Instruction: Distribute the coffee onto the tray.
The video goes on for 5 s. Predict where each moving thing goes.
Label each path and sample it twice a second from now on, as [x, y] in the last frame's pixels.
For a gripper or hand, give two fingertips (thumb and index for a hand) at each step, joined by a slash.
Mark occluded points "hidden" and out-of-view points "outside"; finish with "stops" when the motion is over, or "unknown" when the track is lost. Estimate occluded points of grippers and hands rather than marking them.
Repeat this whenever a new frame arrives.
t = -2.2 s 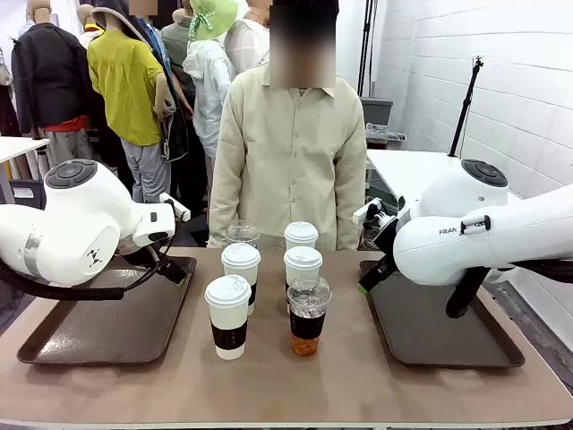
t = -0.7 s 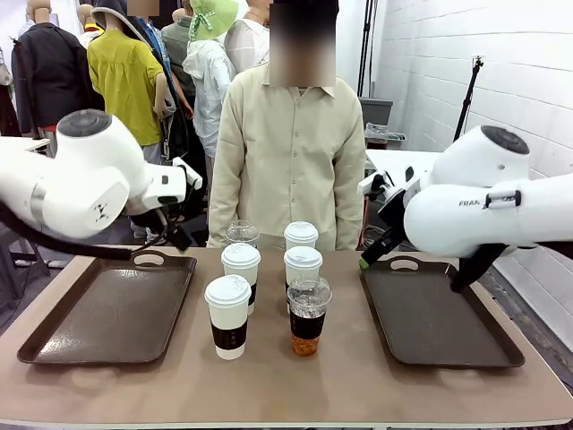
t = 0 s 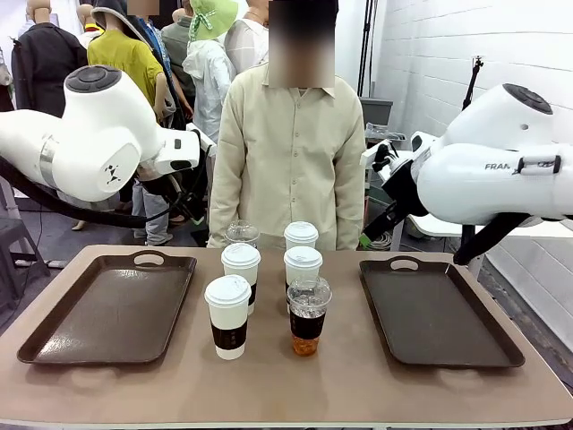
white paper cup with black sleeve: [228, 316] [228, 316] [228, 316] [228, 316] [228, 316] [228, 316] [227, 316] [186, 291] [131, 263] [85, 256] [69, 281]
hand on the left: outside outside outside outside [202, 226]/[187, 233] [228, 255]/[204, 272] [246, 274]/[219, 300] [205, 255]/[169, 274] [150, 233]/[106, 241] [105, 228]/[58, 230] [91, 256]/[38, 259]
robot's left gripper: [198, 221]/[172, 201] [196, 214]/[173, 197] [185, 216]/[165, 198] [178, 214]/[162, 196] stops
robot's right gripper: [387, 223]/[363, 240] [390, 210]/[371, 227] [395, 214]/[378, 231] [393, 217]/[377, 234] [395, 216]/[379, 233] [395, 216]/[378, 233] [395, 216]/[379, 233] [395, 216]/[379, 233] [388, 241]/[378, 259] [392, 270]/[390, 294] [380, 283]/[380, 311]

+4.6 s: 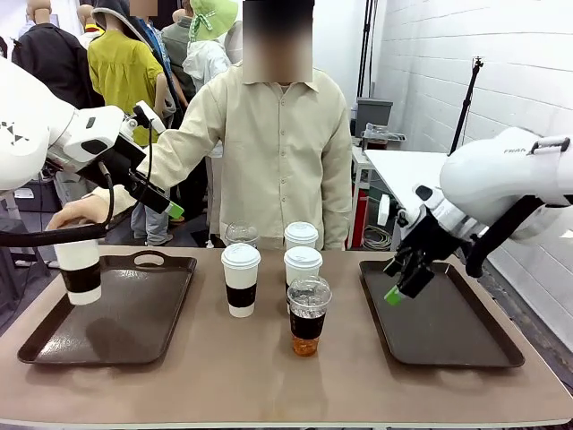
white paper cup with black sleeve: [78, 263] [67, 286] [64, 296] stops
hand on the left: [97, 234]/[50, 236] [90, 262]/[35, 264] [86, 272]/[29, 273] [85, 271]/[20, 273] [173, 236]/[156, 240] [203, 234]/[196, 238] [217, 239]/[210, 243] [222, 242]/[215, 247] [226, 245]/[218, 249] outside outside
robot's right gripper: [389, 275]/[389, 300] [378, 282]/[378, 309] [377, 280]/[376, 307] [377, 281]/[377, 308] [372, 284]/[373, 312] [357, 290]/[360, 315] [342, 293]/[345, 319] [331, 298]/[337, 324] [325, 301]/[330, 326] [318, 301]/[324, 326] [308, 302]/[316, 326]

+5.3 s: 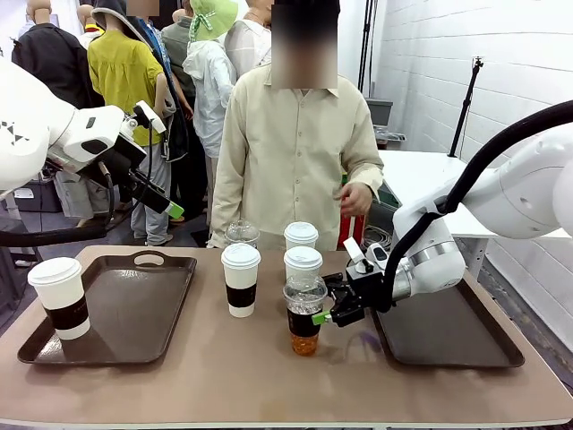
white paper cup with black sleeve: [303, 282] [303, 282] [302, 276] [299, 248] [285, 205] [266, 173] [211, 193] [113, 233] [98, 249] [84, 266] [81, 270]
clear iced coffee cup: [304, 314] [304, 314] [306, 315] [304, 315] [311, 307] [326, 296] [372, 282] [406, 297] [411, 302] [416, 307] [420, 308]
hand on the left: outside outside outside [242, 222]/[235, 233] [254, 182]/[256, 197] [255, 152]/[265, 171] [203, 173]/[206, 189] [128, 216]/[98, 219] [116, 238]/[87, 236] [104, 260]/[76, 252] outside
hand on the right: [335, 198]/[341, 206] [291, 233]/[307, 242] [290, 242]/[305, 256] [295, 209]/[304, 217] [283, 167]/[289, 181] [277, 138]/[280, 156] [287, 153]/[292, 167] outside outside outside outside
robot's right gripper: [303, 297]/[312, 320] [298, 306]/[308, 326] [296, 315]/[306, 334] [293, 321]/[301, 335] [293, 321]/[301, 335] [314, 299]/[320, 312] [365, 286]/[371, 299] [395, 302]/[400, 317] [395, 305]/[401, 320] [403, 311]/[408, 326] [410, 316]/[417, 330]

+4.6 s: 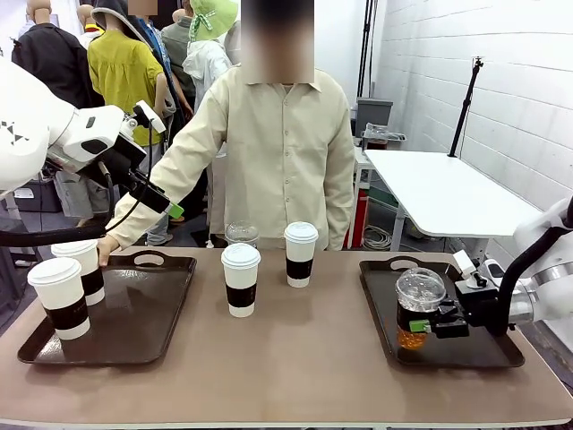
white paper cup with black sleeve: [241, 279] [241, 279] [241, 279] [241, 279] [241, 279] [241, 279] [241, 279] [241, 279] [239, 277] [222, 262] [183, 235]
hand on the left: [102, 264]/[73, 255] outside outside outside outside [224, 246]/[212, 256] [225, 246]/[207, 267] [226, 247]/[202, 278] [238, 249]/[220, 279] [223, 234]/[213, 262] [185, 214]/[170, 233]
robot's right gripper: [405, 312]/[410, 327] [411, 316]/[418, 331] [412, 314]/[420, 328] [413, 314]/[425, 331] [423, 319]/[434, 336] [443, 320]/[453, 338] [449, 324]/[459, 341] [451, 321]/[461, 338] [463, 291]/[469, 305] [440, 268]/[443, 283] [419, 261]/[423, 276]

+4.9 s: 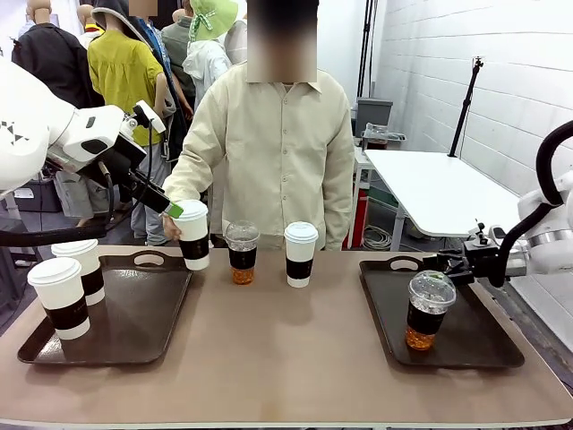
white paper cup with black sleeve: [192, 234] [148, 240] [105, 246] stops
white paper cup with black sleeve: [300, 254] [300, 254] [300, 254] [300, 254] [300, 254] [300, 254] [300, 254] [300, 254] [301, 242] [296, 202] [273, 169]
hand on the left: [192, 211]/[180, 234] [156, 224]/[130, 229] [120, 236]/[81, 224] outside outside outside outside outside outside [271, 173]/[271, 189] [265, 152]/[272, 174]
hand on the right: outside outside outside outside outside outside outside [291, 219]/[297, 235] [296, 210]/[301, 225] [292, 169]/[298, 186] [268, 133]/[269, 151]
robot's right gripper: [422, 262]/[426, 277] [416, 260]/[421, 275] [416, 260]/[420, 275] [389, 251]/[392, 266] [368, 248]/[373, 263] [362, 251]/[368, 266] stops

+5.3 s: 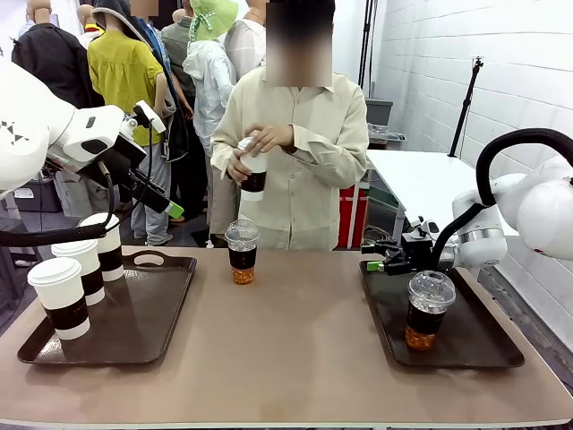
white paper cup with black sleeve: [254, 168] [188, 206] [146, 246] [130, 268] stops
hand on the left: [245, 152]/[250, 173] [199, 202]/[174, 206] [165, 249]/[129, 242] [150, 271]/[114, 261] [167, 250]/[145, 238] [245, 225]/[238, 235] [248, 227]/[240, 236] outside outside outside outside
hand on the right: [247, 133]/[245, 150] [288, 176]/[289, 192] outside outside outside outside outside outside outside outside outside
robot's right gripper: [362, 251]/[368, 266] [350, 248]/[356, 263] [325, 239]/[330, 251] [311, 239]/[314, 252] [312, 239]/[315, 252] [309, 240]/[312, 252] [292, 241]/[294, 254] [279, 240]/[280, 253] [273, 243]/[274, 256] [274, 243]/[275, 256] [264, 246]/[265, 260]

